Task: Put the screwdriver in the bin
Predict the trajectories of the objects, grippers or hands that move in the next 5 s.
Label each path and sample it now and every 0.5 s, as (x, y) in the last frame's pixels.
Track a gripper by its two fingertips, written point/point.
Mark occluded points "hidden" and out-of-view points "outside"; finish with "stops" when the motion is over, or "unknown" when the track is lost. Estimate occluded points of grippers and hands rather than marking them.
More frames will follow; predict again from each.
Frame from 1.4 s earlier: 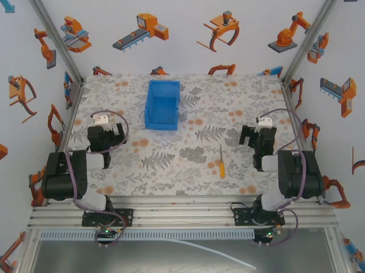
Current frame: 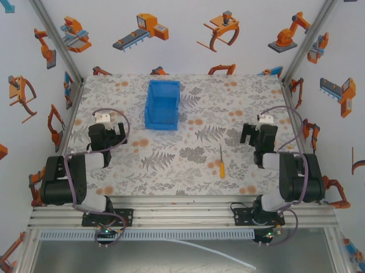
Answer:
orange-handled screwdriver: (221, 163) (221, 163) (221, 163) (221, 163) (221, 163) (221, 163) (221, 163) (220, 156) (216, 139) (188, 114) (168, 105)
left gripper: (103, 125)/(120, 123) (95, 104)/(116, 102) (97, 118)/(120, 118) (98, 123)/(121, 125) (99, 125)/(122, 127) stops
right gripper: (242, 142)/(265, 146) (245, 117)/(266, 130) (224, 157)/(246, 162) (217, 167)/(236, 168) (217, 169)/(232, 169) (218, 169)/(229, 169) (218, 169)/(226, 169) (218, 163)/(223, 163) (215, 147)/(220, 147) (187, 122)/(193, 121) (167, 112)/(173, 111)

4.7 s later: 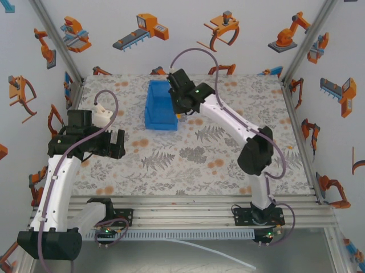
orange-handled screwdriver: (176, 105) (164, 105) (163, 107) (162, 108) (162, 111) stops
left gripper: (99, 128)/(121, 130) (98, 126)/(121, 129) (98, 126)/(121, 129) (98, 126)/(121, 128) (99, 126)/(121, 128) (97, 124)/(119, 125) (95, 121)/(116, 120) (96, 122)/(116, 120) (94, 127)/(112, 123) (96, 130)/(113, 126) (99, 128)/(116, 125)
right gripper: (175, 112)/(181, 111) (163, 112)/(168, 111) (161, 114)/(167, 112) (161, 115)/(167, 114) (160, 117)/(167, 116) (162, 114)/(175, 111) (166, 108)/(186, 105) (194, 126)/(221, 125) (239, 142)/(271, 149) (246, 148)/(274, 154) (244, 145)/(270, 151)

